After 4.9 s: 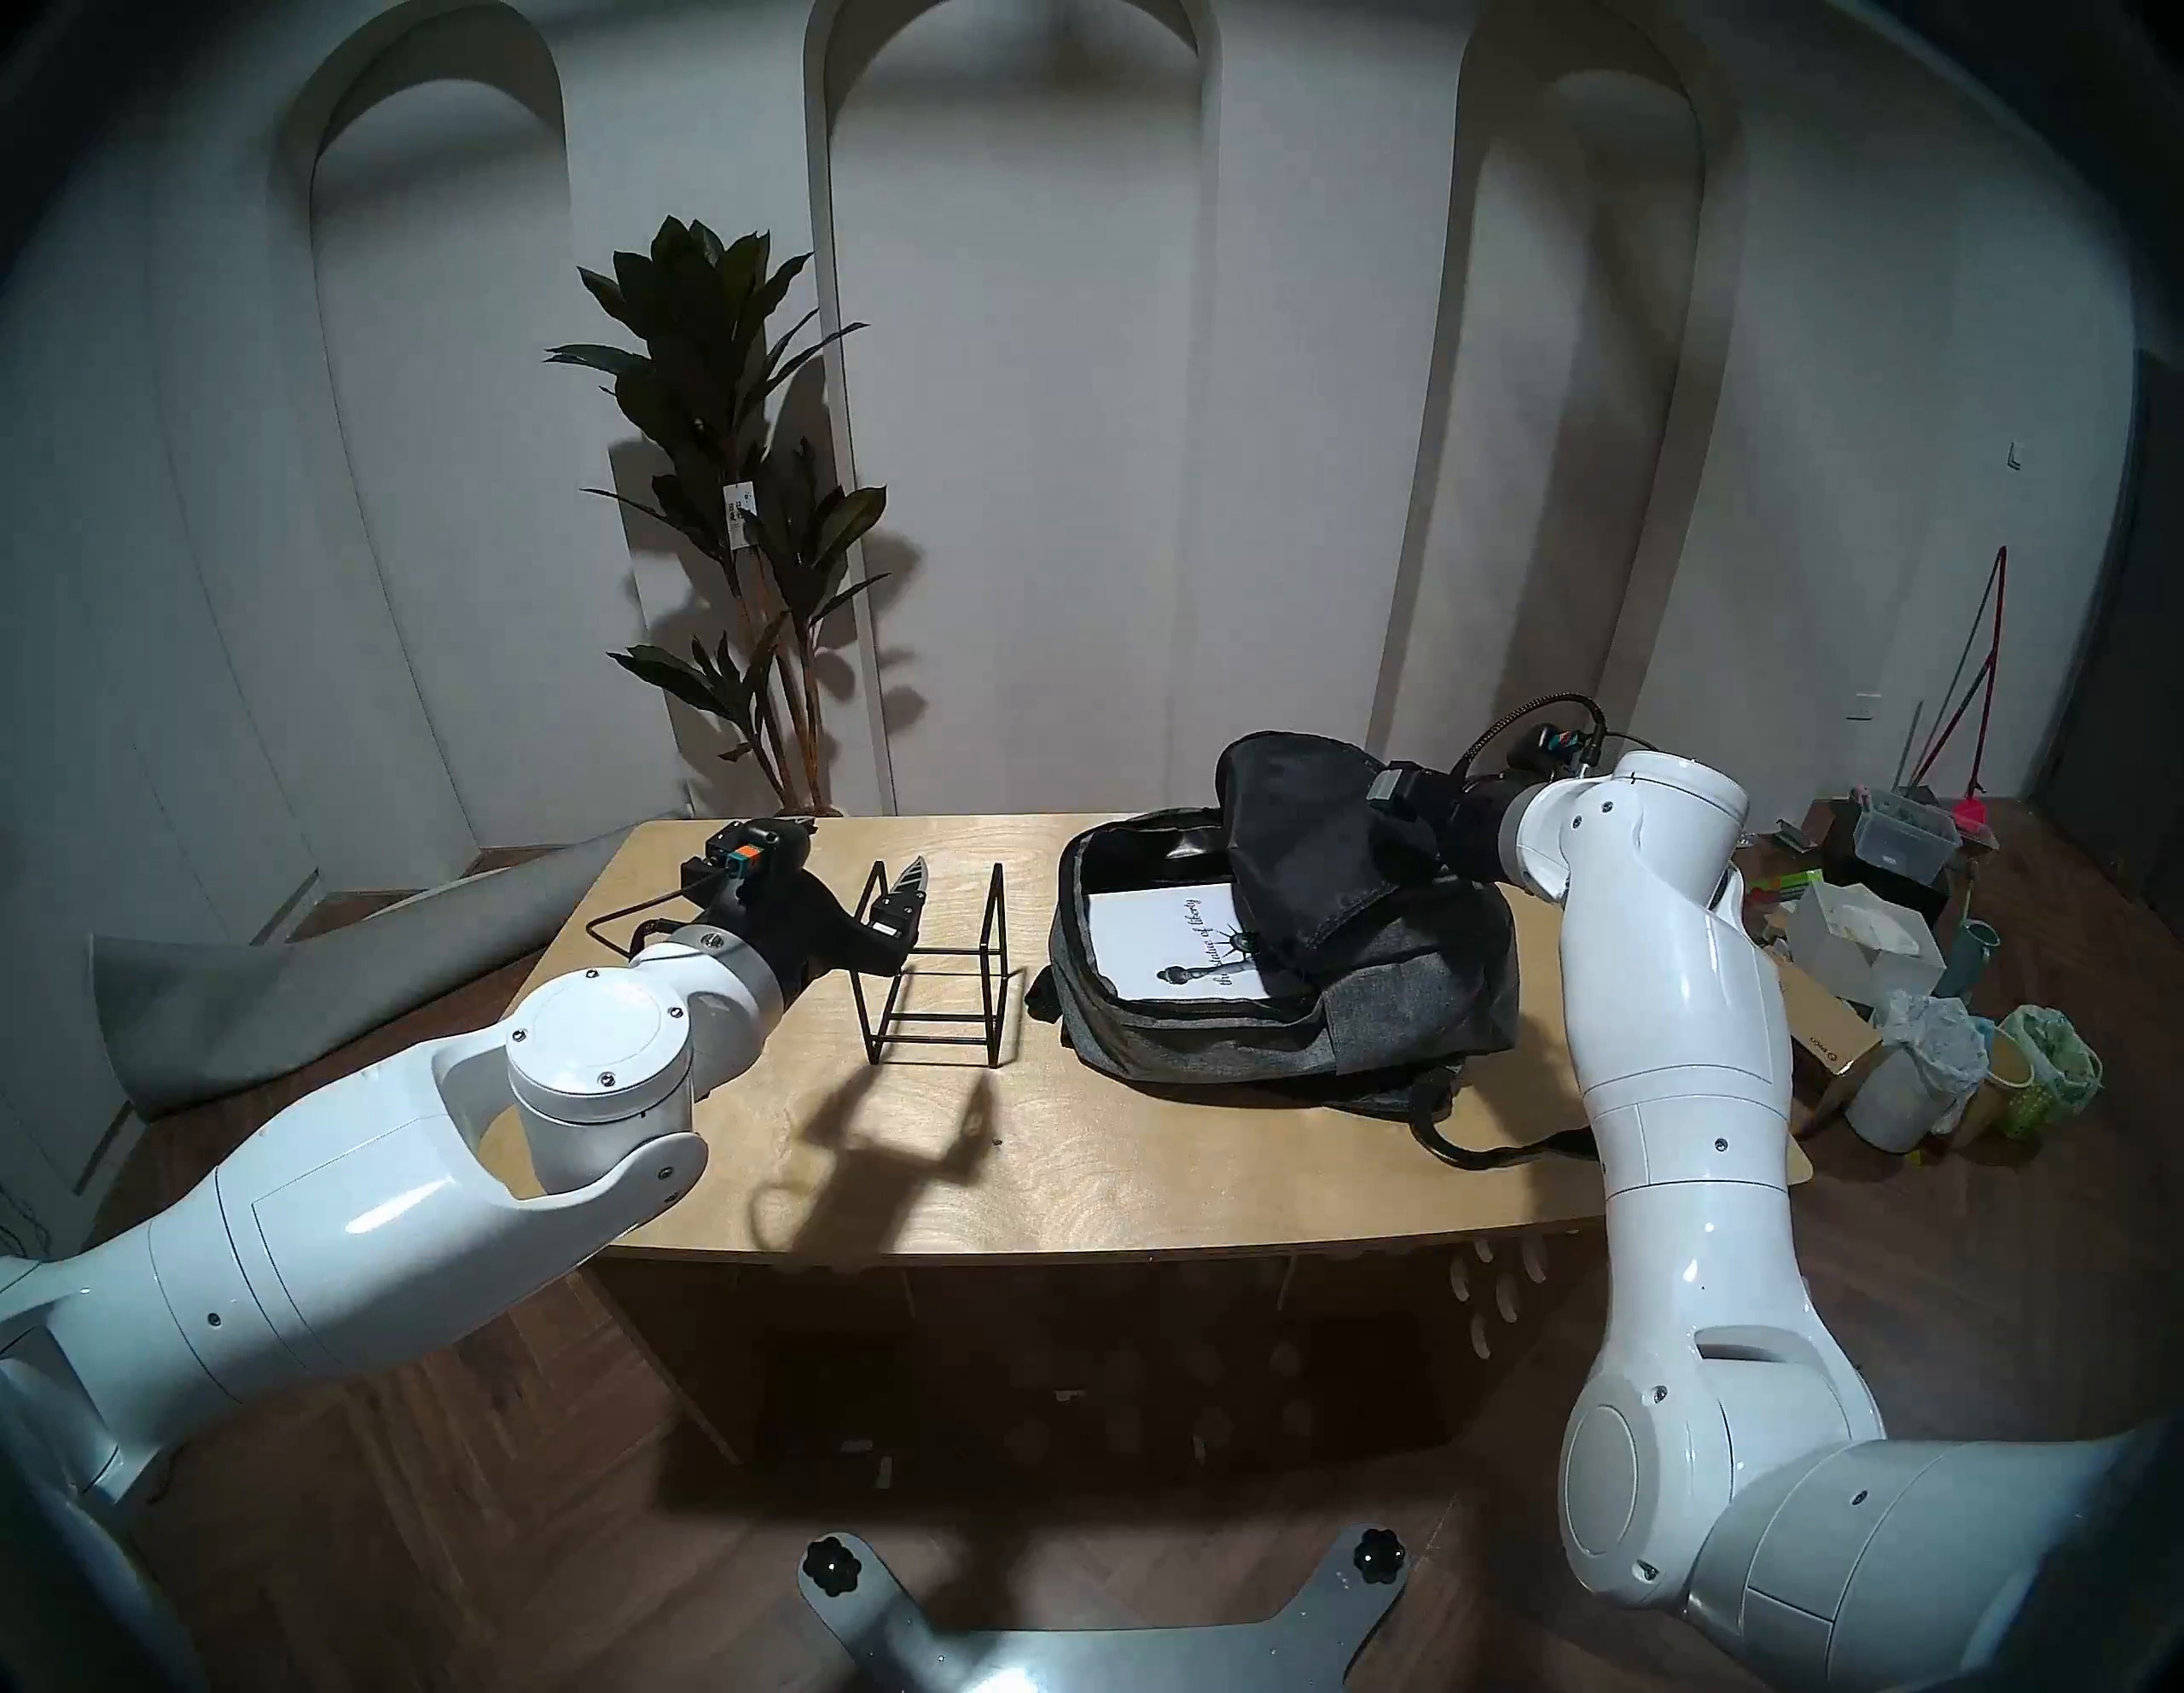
robot's left gripper: (806, 825)/(907, 863) (803, 829)/(904, 866) (800, 834)/(903, 871) (801, 844)/(903, 879) (816, 854)/(917, 888) (818, 852)/(918, 886) (798, 851)/(898, 884) (783, 858)/(884, 890) (751, 867)/(853, 894) (674, 893)/(781, 912) (589, 859)/(700, 873)
robot's right gripper: (1429, 830)/(1359, 790) (1439, 818)/(1368, 779) (1447, 820)/(1375, 782) (1442, 832)/(1368, 794) (1456, 830)/(1384, 792) (1434, 837)/(1362, 801) (1405, 832)/(1338, 799) (1335, 810)/(1333, 808) (1248, 793)/(1243, 791) (1156, 805)/(1074, 784) (1098, 737)/(1007, 724)

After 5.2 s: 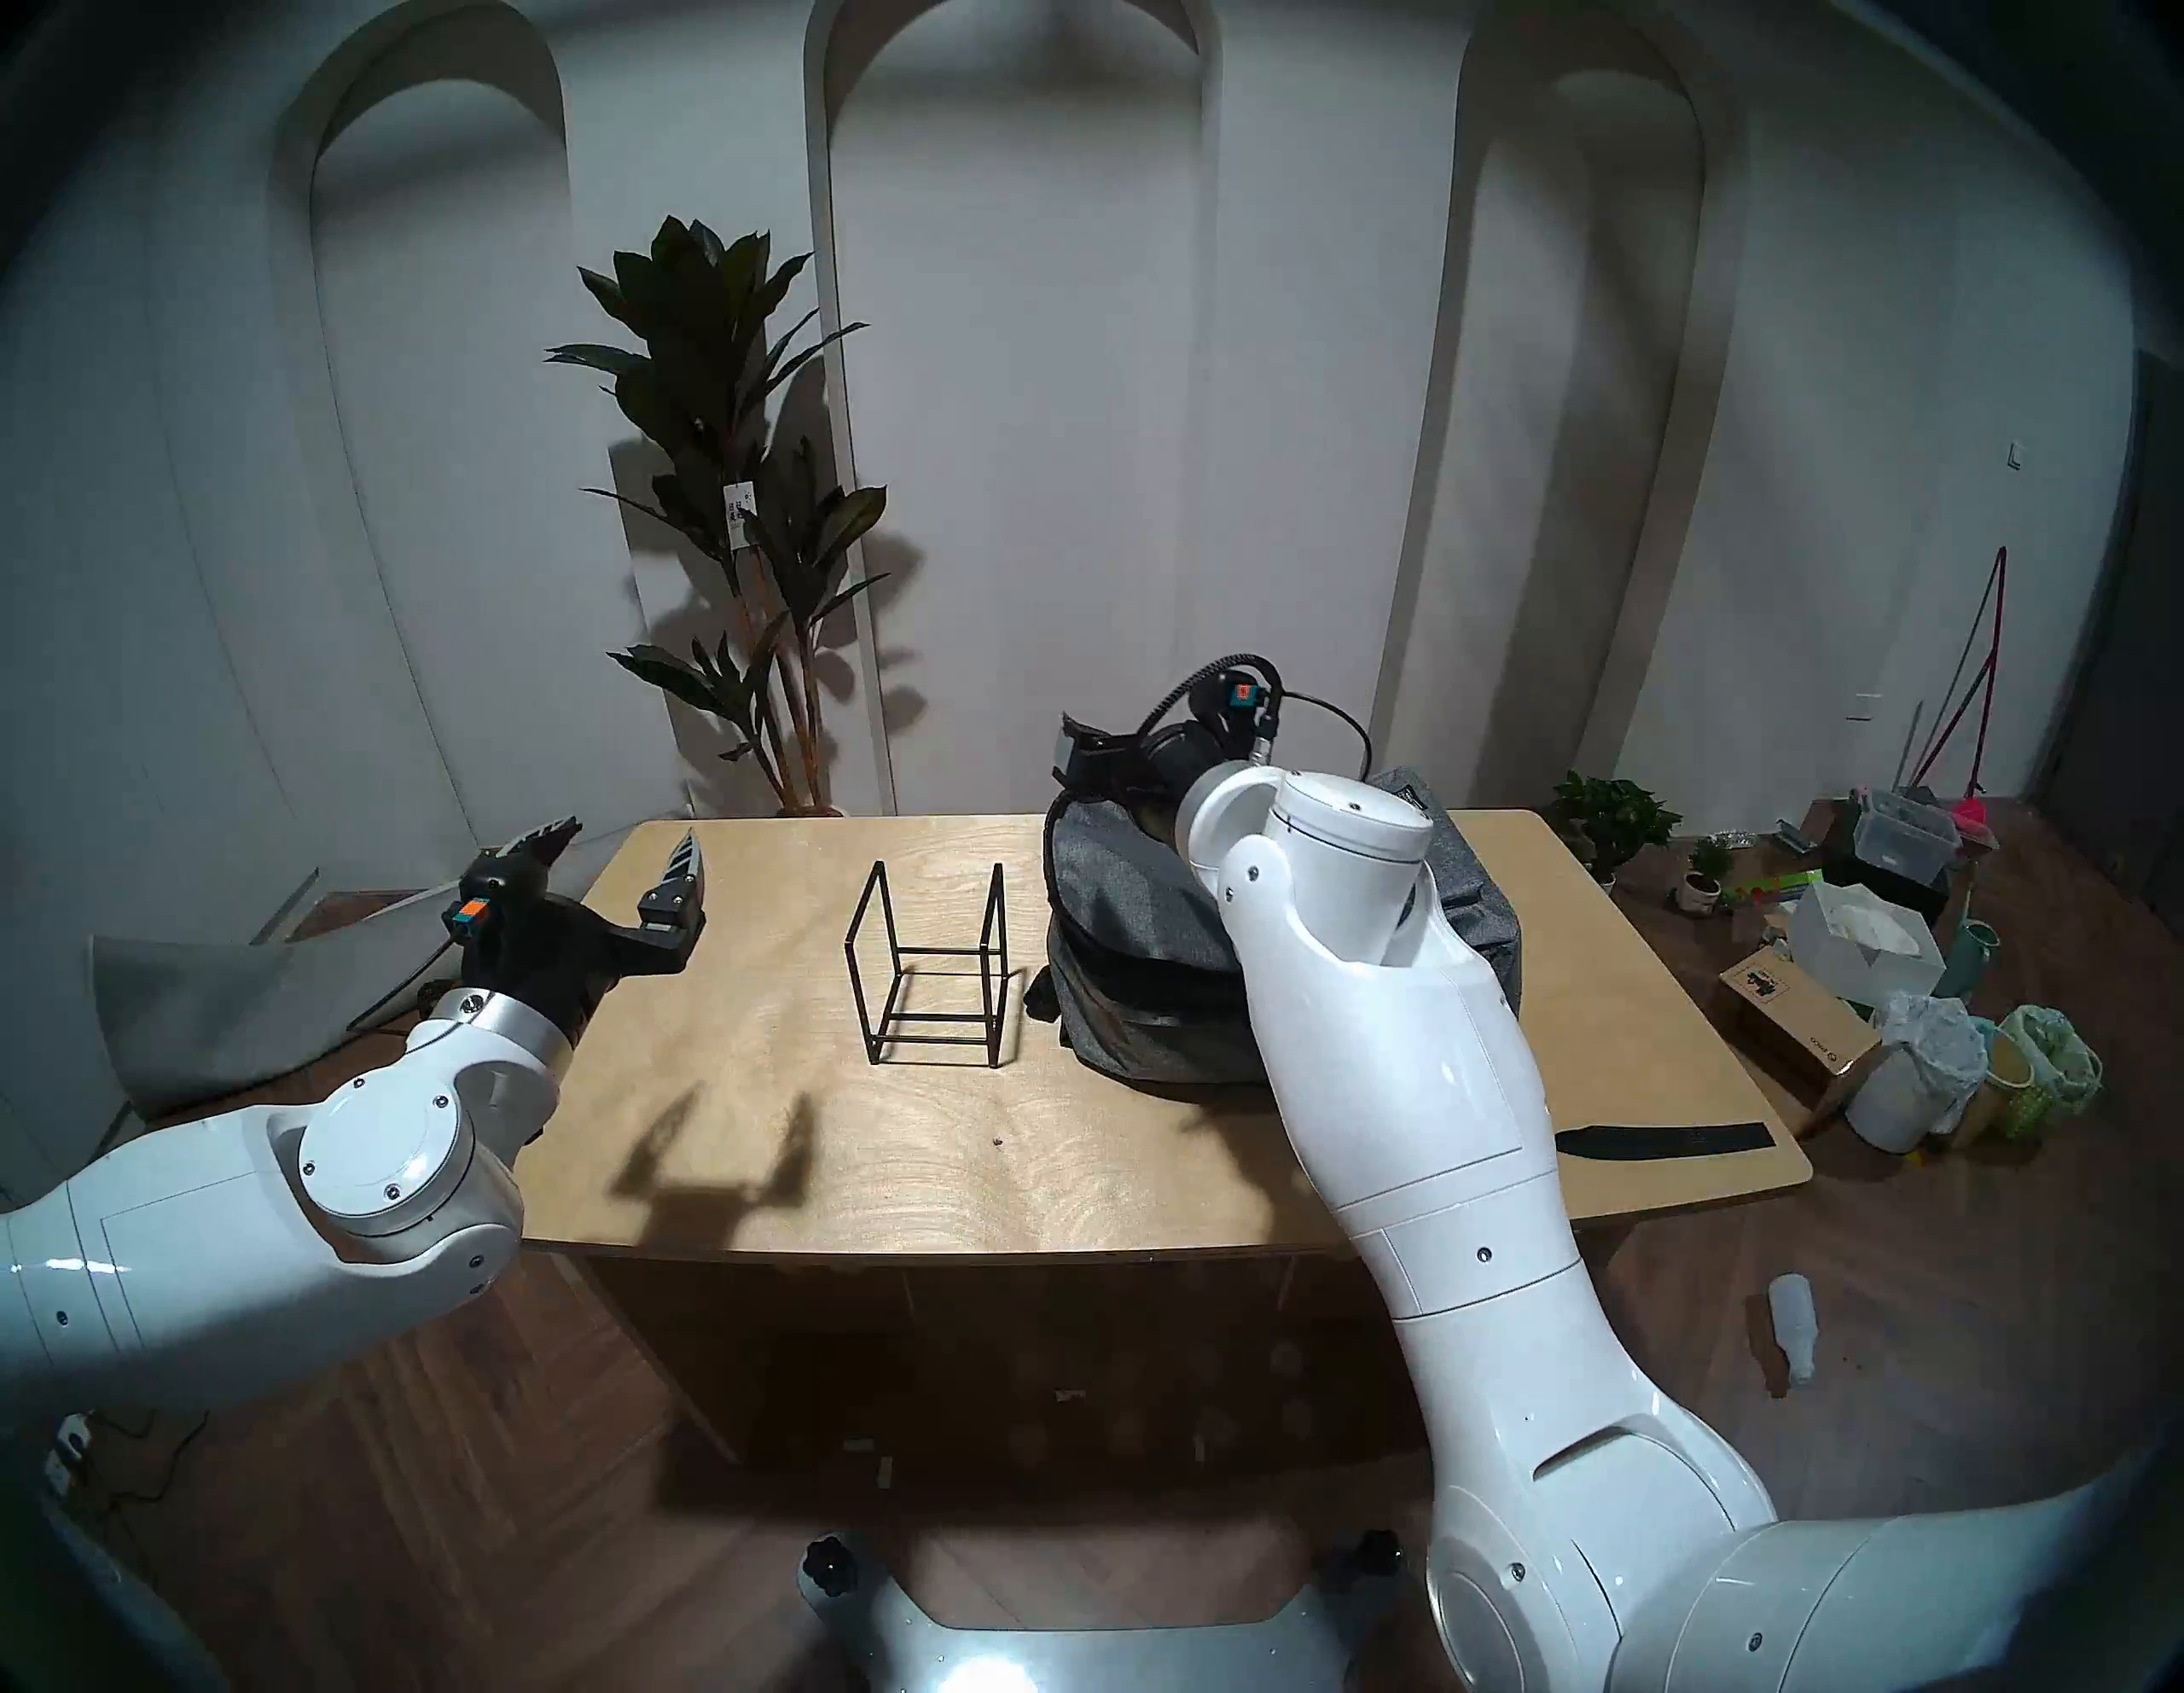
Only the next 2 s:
robot's left gripper: (566, 825)/(678, 838) (587, 783)/(698, 803) (629, 768)/(734, 783) (675, 762)/(772, 781) (663, 750)/(761, 761)
robot's right gripper: (1140, 744)/(1050, 730) (1225, 777)/(1142, 760) (1259, 746)/(1176, 730) (1246, 755)/(1163, 744) (1236, 744)/(1150, 734)

